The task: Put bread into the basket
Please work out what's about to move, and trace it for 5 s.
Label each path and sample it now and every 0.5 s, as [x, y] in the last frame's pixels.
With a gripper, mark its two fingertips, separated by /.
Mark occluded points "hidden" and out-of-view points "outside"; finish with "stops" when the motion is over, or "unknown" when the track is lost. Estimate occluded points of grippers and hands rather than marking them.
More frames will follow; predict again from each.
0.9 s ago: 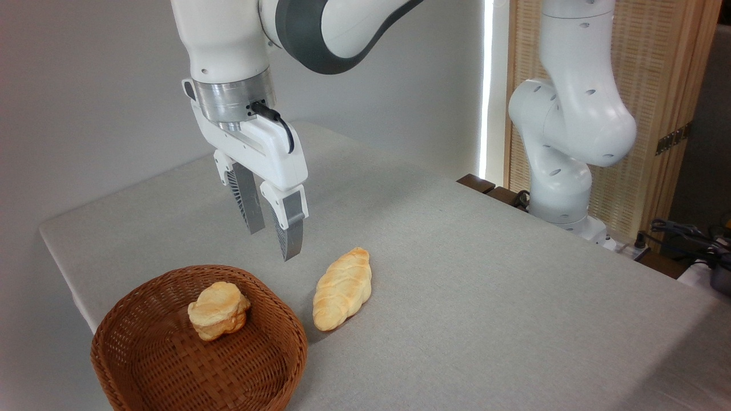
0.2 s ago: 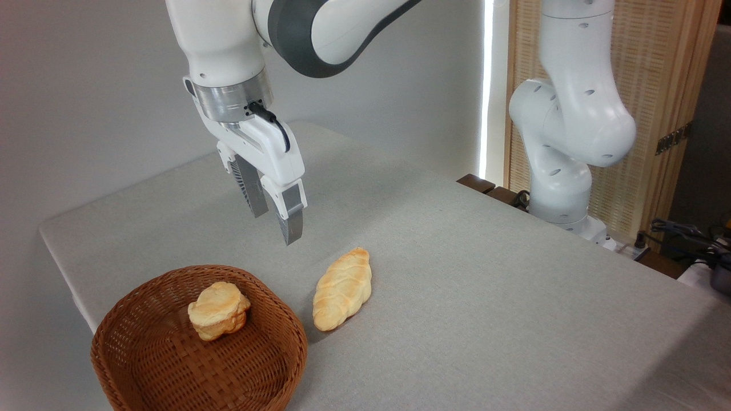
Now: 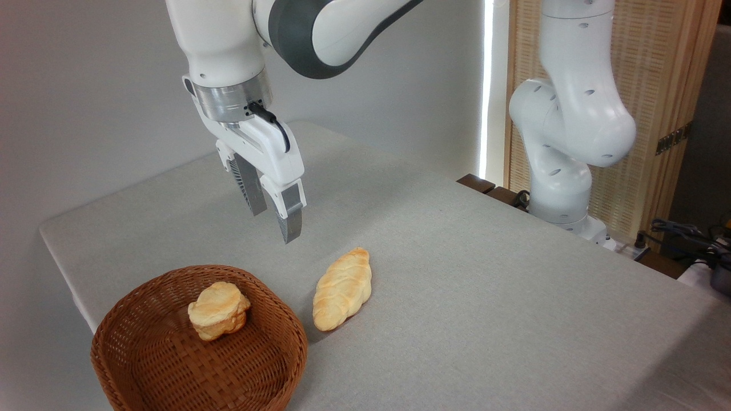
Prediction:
robot gripper: [260, 213]/[292, 240] [260, 212]/[292, 240] [255, 208]/[286, 235] [246, 203]/[278, 231] [248, 211]/[280, 238] [260, 226]/[293, 254] [285, 246]/[321, 272] [311, 266]/[349, 291] [321, 276]/[359, 300] [322, 280]/[358, 304] [323, 284]/[357, 306]

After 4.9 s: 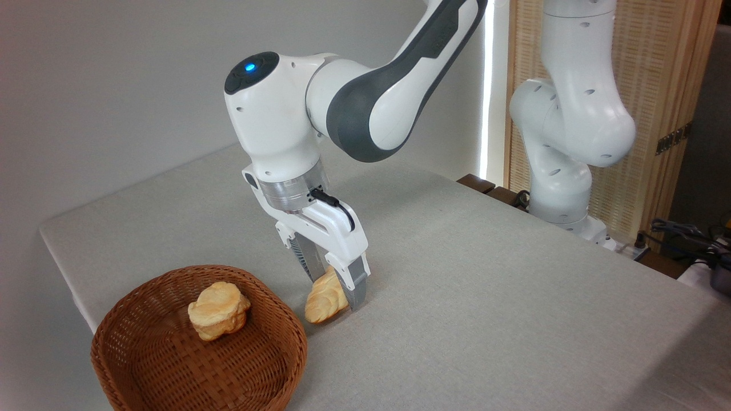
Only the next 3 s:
long braided bread loaf: [335, 288] [336, 286] [333, 279] [298, 252] [206, 267] [210, 335] [209, 354]
robot gripper: [322, 283]/[358, 307] [325, 285]/[354, 303] [323, 279]/[347, 293] [286, 247]/[312, 263] [193, 255]/[226, 284] [169, 269]/[207, 300] [197, 241]/[238, 273]

